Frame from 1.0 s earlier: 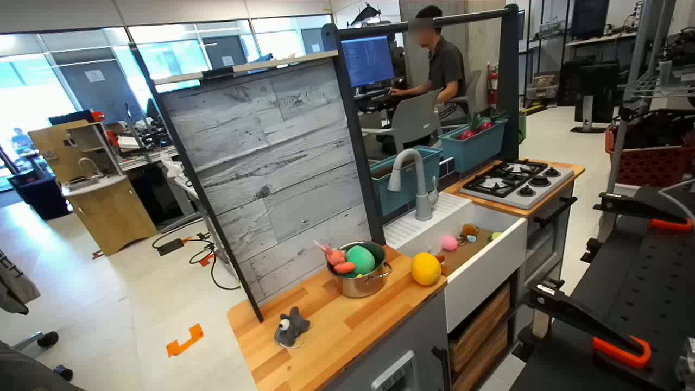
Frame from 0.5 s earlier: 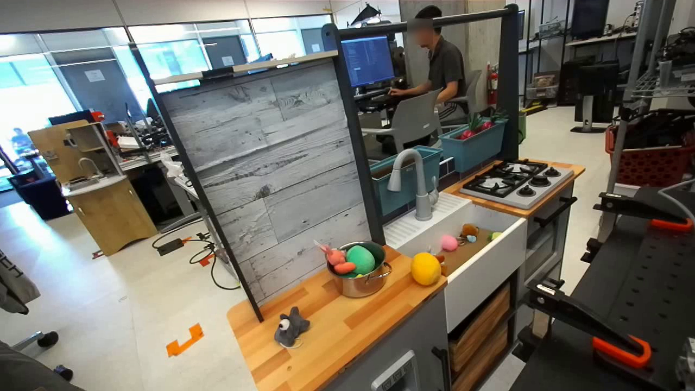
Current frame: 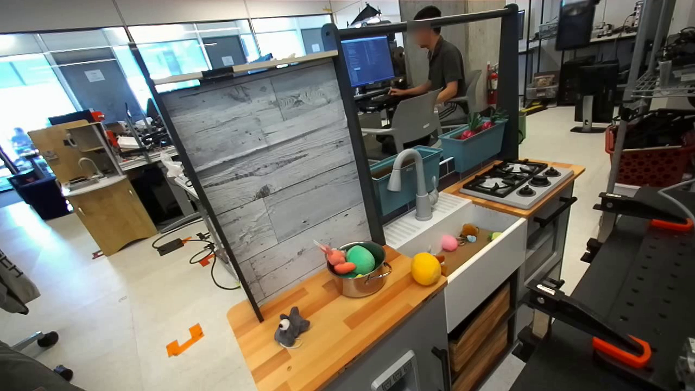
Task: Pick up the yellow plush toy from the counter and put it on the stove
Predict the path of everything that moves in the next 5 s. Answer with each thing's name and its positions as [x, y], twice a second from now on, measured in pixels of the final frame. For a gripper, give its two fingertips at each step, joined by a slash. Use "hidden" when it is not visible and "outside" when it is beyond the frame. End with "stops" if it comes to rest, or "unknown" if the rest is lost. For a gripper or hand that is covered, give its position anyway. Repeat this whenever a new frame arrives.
gripper: [577, 48]/[573, 49] [488, 92]/[466, 97] [423, 142]/[392, 152] [412, 180]/[379, 196] [432, 205]/[399, 224] [436, 222]/[403, 243] [429, 235]/[395, 255] [435, 233]/[402, 252] [441, 239]/[408, 258] [438, 247]/[405, 266] [436, 255]/[412, 269]

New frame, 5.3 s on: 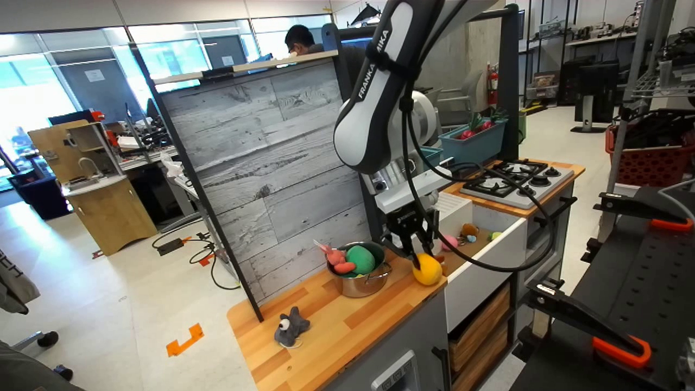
yellow plush ball: [427, 268] [431, 261] [441, 219] [460, 165] [483, 143] [497, 155] [496, 157] [494, 158] [492, 164] [491, 170] [491, 174]
gripper: [432, 260]/[420, 267] [430, 260]/[425, 263] [445, 217]/[439, 220] [463, 159]/[458, 161] [487, 138]/[481, 139] [501, 150]/[496, 150] [514, 156]/[510, 156] [499, 154]/[494, 154] [500, 162]/[482, 160] [499, 163]/[474, 161] [498, 165]/[473, 162]

